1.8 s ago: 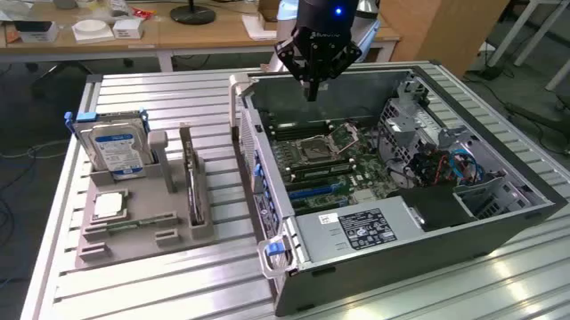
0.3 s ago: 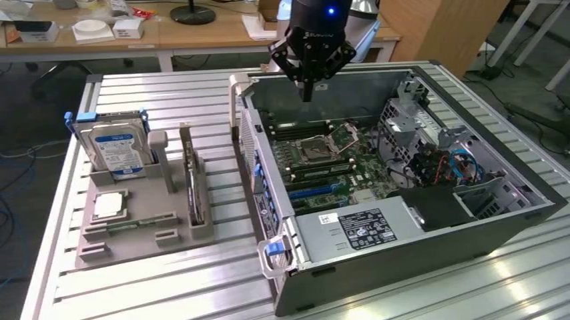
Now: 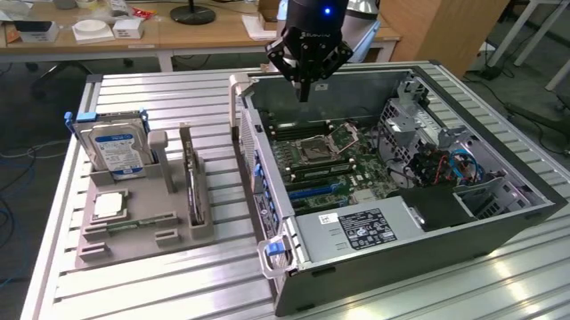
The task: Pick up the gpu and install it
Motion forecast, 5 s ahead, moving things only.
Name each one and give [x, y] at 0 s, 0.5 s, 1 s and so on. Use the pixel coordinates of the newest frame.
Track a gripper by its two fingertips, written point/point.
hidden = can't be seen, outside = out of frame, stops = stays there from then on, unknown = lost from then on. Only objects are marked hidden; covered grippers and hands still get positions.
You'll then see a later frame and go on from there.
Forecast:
gripper: [302, 100]/[302, 100] [297, 100]/[297, 100] [293, 100]/[292, 100] [289, 101]/[289, 101] [284, 101]/[284, 101] [277, 102]/[277, 102] [271, 102]/[271, 102] [266, 103]/[266, 103] [261, 103]/[261, 103] [257, 104]/[256, 104] [252, 104]/[252, 104]

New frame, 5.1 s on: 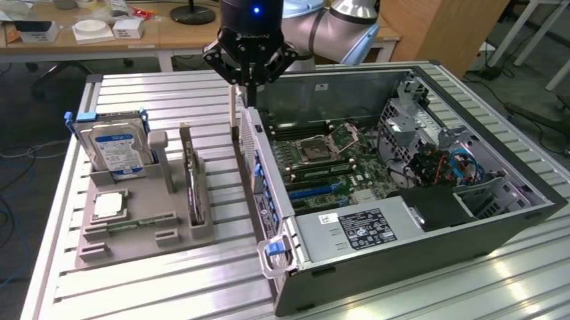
gripper: [251, 104]/[251, 104] [246, 105]/[246, 105] [241, 105]/[241, 105] [236, 106]/[236, 106] [231, 106]/[231, 106] [226, 107]/[226, 107] [221, 107]/[221, 107] [215, 108]/[215, 108] [209, 109]/[209, 109] [204, 109]/[204, 109] [198, 110]/[198, 110]

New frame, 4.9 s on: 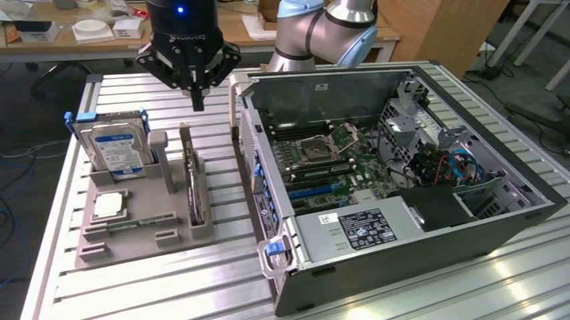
gripper: [199, 110]/[199, 110] [193, 110]/[193, 110] [188, 111]/[188, 111] [182, 111]/[182, 111] [176, 112]/[176, 112] [174, 112]/[174, 112] [174, 112]/[174, 112] [174, 112]/[174, 112] [180, 112]/[168, 113] [187, 111]/[160, 112] [189, 110]/[158, 112]

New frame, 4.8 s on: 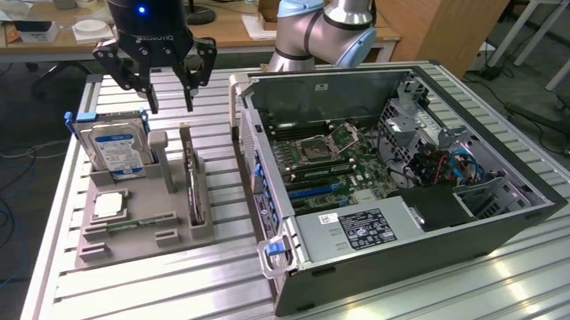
gripper: [189, 110]/[158, 112] [189, 110]/[158, 112] [189, 110]/[158, 112] [189, 112]/[158, 114] [190, 114]/[158, 116] [190, 115]/[158, 117] [190, 117]/[159, 119] [190, 119]/[159, 121] [191, 121]/[160, 123] [191, 123]/[161, 126] [192, 126]/[161, 128]

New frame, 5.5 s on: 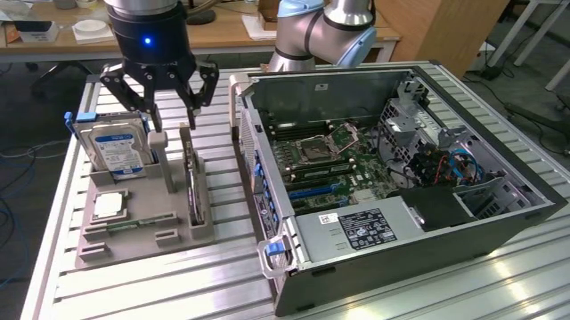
gripper: [192, 128]/[162, 130] [192, 129]/[162, 133] [192, 130]/[162, 134] [192, 132]/[162, 136] [192, 134]/[163, 139] [192, 136]/[163, 141] [193, 138]/[164, 143] [193, 141]/[164, 146] [193, 144]/[165, 148] stops

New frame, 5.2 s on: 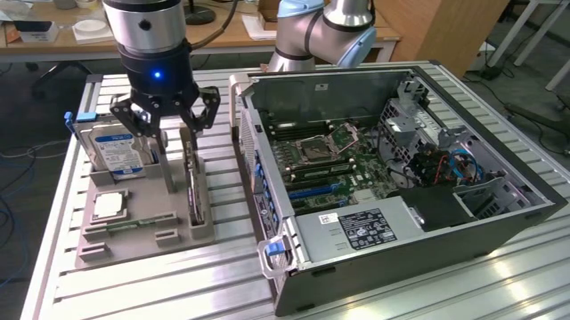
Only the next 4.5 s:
gripper: [194, 148]/[166, 152] [195, 150]/[166, 154] [195, 153]/[167, 157] [196, 155]/[168, 159] [197, 157]/[169, 160] [198, 158]/[170, 162] [198, 160]/[171, 164] [199, 163]/[171, 167] stops

